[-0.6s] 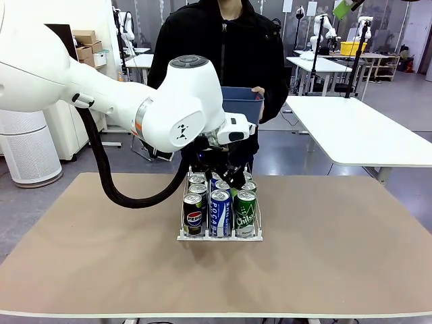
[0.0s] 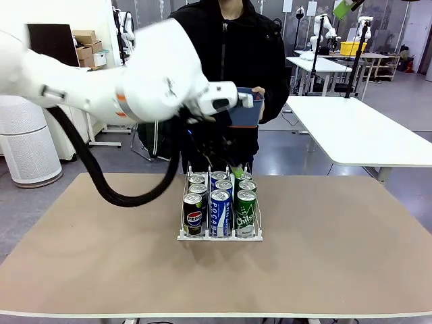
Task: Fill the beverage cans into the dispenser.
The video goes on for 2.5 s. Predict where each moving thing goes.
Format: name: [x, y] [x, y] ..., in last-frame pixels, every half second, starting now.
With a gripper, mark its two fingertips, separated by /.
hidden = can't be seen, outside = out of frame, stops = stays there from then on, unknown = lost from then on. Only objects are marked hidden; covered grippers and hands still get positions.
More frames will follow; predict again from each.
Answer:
robot's left gripper: [239, 177]/[217, 166] [191, 131]/[174, 123] [145, 68]/[129, 62] [122, 28]/[103, 22] [119, 22]/[100, 17] [117, 25]/[97, 19]

